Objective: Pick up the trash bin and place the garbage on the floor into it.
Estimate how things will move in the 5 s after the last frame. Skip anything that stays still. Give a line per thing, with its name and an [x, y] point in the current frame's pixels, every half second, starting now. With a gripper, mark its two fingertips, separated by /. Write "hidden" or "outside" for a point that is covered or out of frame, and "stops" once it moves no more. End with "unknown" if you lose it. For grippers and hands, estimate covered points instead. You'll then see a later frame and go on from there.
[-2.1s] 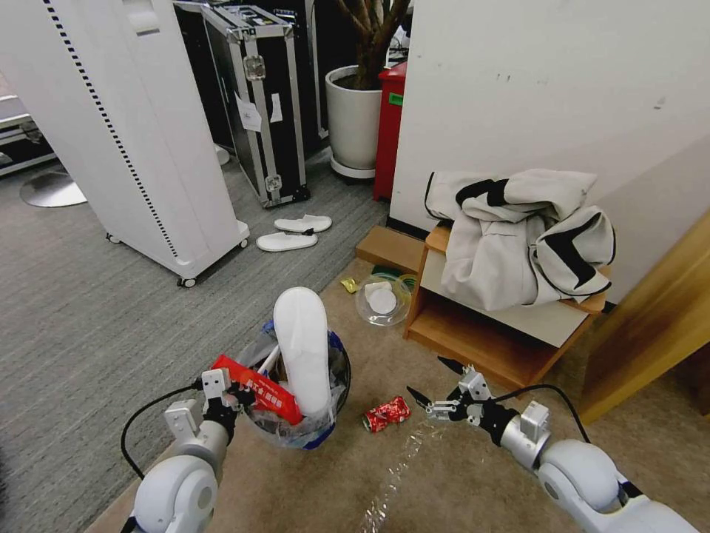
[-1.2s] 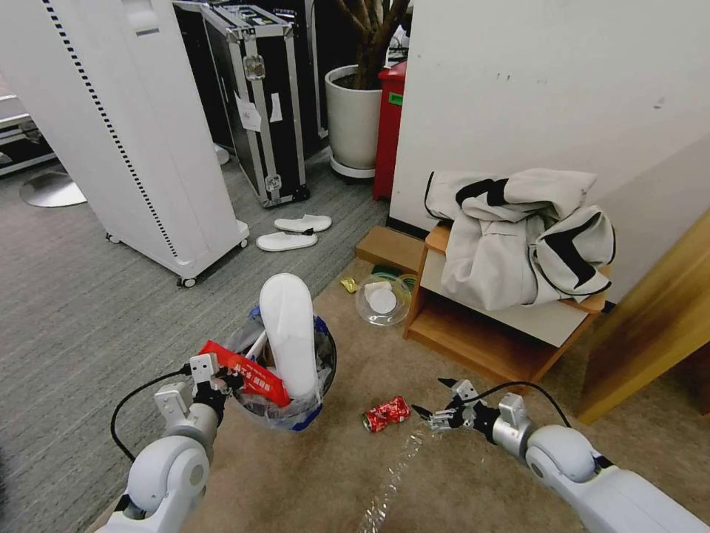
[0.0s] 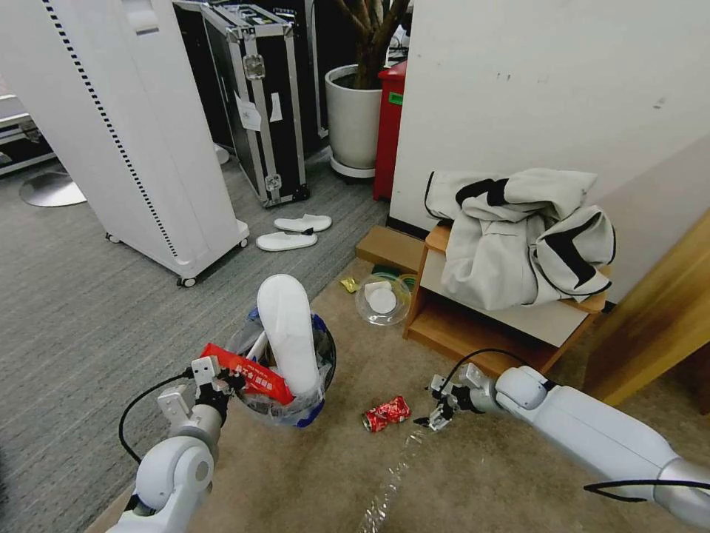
robot's right gripper: [427, 388]/[416, 421] [423, 384]/[420, 421] [423, 367]/[421, 403] [420, 366]/[418, 400] [413, 371]/[413, 406] [409, 372]/[409, 405] [397, 362]/[396, 394] [387, 358]/[385, 389] [380, 359]/[378, 391] [376, 359]/[372, 391] [389, 360]/[381, 390]

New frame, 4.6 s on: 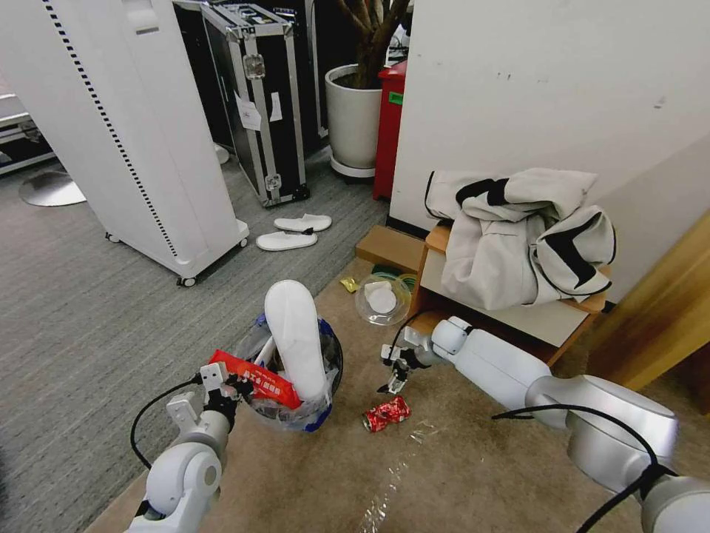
blue trash bin with plastic liner: [287, 373] [287, 373] [286, 374] [285, 374] [285, 375] [284, 375] [286, 376] [289, 377] [293, 379] [296, 381] [307, 385]
red soda can: [386, 414] [385, 414] [385, 413] [384, 413] [384, 414] [384, 415] [385, 415] [385, 413] [385, 398] [394, 372] [385, 362]
white slipper: [296, 340] [295, 341] [294, 341] [293, 342] [292, 342] [292, 343] [293, 344] [296, 345] [301, 347] [305, 350] [317, 354]
red wrapper: [255, 379] [254, 379] [254, 379] [253, 380] [252, 381] [252, 382] [254, 382] [257, 383] [260, 384] [263, 385] [273, 389]
robot's left gripper: [247, 360]/[247, 360] [250, 360]/[251, 359] [247, 359]/[248, 359] [246, 361]/[247, 361] [244, 363]/[245, 363] [244, 363]/[245, 362] [247, 364]/[247, 363] [249, 364]/[250, 364] [254, 364]/[254, 363] [256, 365]/[257, 364] [266, 366]/[267, 366]
robot's right gripper: [380, 359]/[375, 391] [388, 364]/[381, 394] [386, 384]/[384, 417] [386, 384]/[390, 418] [389, 388]/[396, 422] [386, 395]/[394, 430] [388, 405]/[391, 423] [388, 403]/[390, 416] [389, 391]/[389, 401] [397, 366]/[396, 376] [386, 356]/[385, 367]

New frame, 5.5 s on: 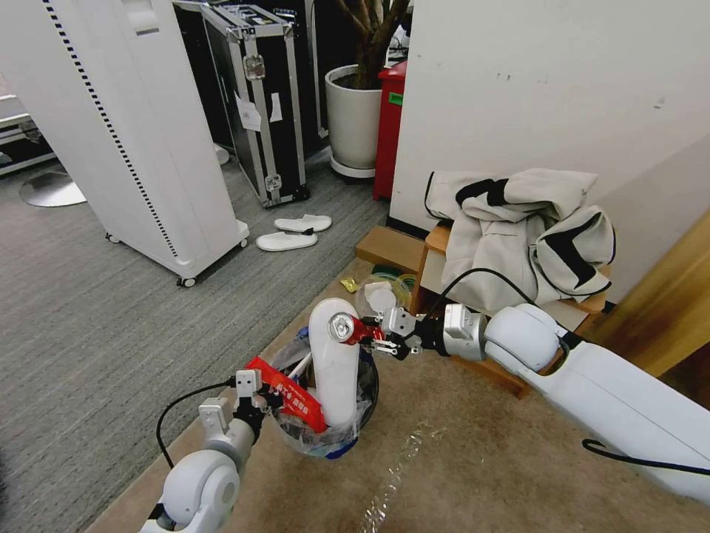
blue trash bin with plastic liner: [323, 394] [334, 401] [338, 401] [339, 401] [339, 402] [338, 401] [336, 400] [334, 401] [333, 407] [335, 416] [335, 421]
red soda can: [356, 331] [334, 344] [316, 372] [324, 380] [329, 383] [333, 392] [338, 405] [338, 408] [337, 412] [339, 420] [338, 423]
white slipper: [335, 363] [347, 368] [352, 366] [353, 367] [353, 368] [353, 368] [353, 369] [349, 370] [347, 373] [348, 381] [345, 386]
red wrapper: [287, 395] [300, 400] [303, 400] [304, 401] [303, 402] [302, 401] [302, 399] [299, 400] [299, 405] [302, 412] [303, 416]
robot's left gripper: [282, 370]/[282, 370] [292, 374]/[293, 374] [297, 374]/[298, 374] [298, 374]/[299, 374] [298, 376]/[298, 376] [297, 376]/[297, 376] [296, 375]/[297, 375] [295, 376]/[295, 376] [292, 384]/[293, 384] [295, 394]/[296, 394] [294, 405]/[295, 405]
robot's right gripper: [355, 324]/[352, 338] [338, 331]/[335, 344] [317, 365]/[315, 380] [323, 375]/[320, 389] [331, 373]/[328, 389] [335, 362]/[327, 398] [335, 358]/[327, 399] [340, 346]/[329, 399] [351, 326]/[338, 381] [389, 324]/[371, 379] [399, 318]/[381, 373]

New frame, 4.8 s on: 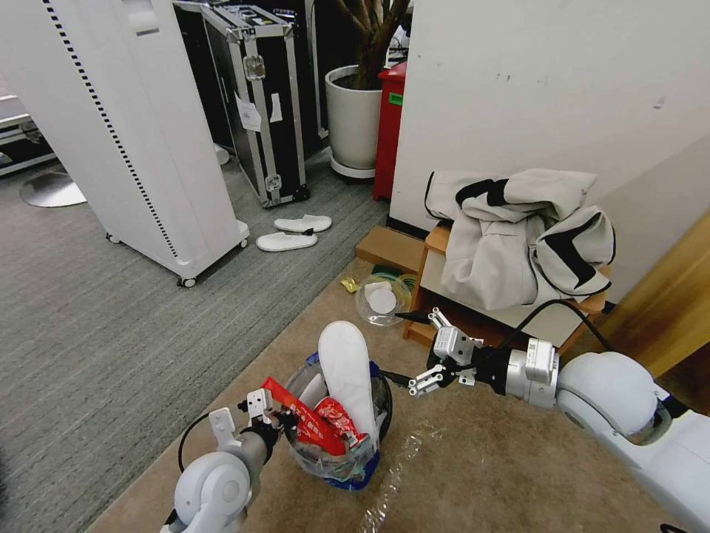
red soda can: [341, 425] [334, 419] [330, 413] [333, 412] stops
white slipper: [348, 386] [340, 385] [333, 383] [336, 382] stops
red wrapper: [305, 417] [300, 414] [295, 412] [300, 409] [313, 406] [318, 404] [318, 405] [317, 406] [315, 408] [305, 420] [302, 418]
robot's left gripper: [296, 403]/[296, 403] [286, 408]/[286, 407] [285, 406]/[286, 406] [282, 407]/[293, 402] [275, 409]/[306, 395] [273, 409]/[310, 393] [271, 406]/[308, 390] [260, 399]/[300, 385] [246, 381]/[289, 371] [248, 350]/[296, 353] [227, 339]/[283, 348]
robot's right gripper: [400, 316]/[381, 372] [399, 323]/[381, 378] [398, 322]/[380, 376] [398, 324]/[380, 376] [400, 329]/[383, 381] [402, 333]/[386, 385] [403, 333]/[386, 384] [407, 325]/[389, 376] [432, 313]/[406, 362] [485, 303]/[443, 342] [543, 323]/[482, 342]

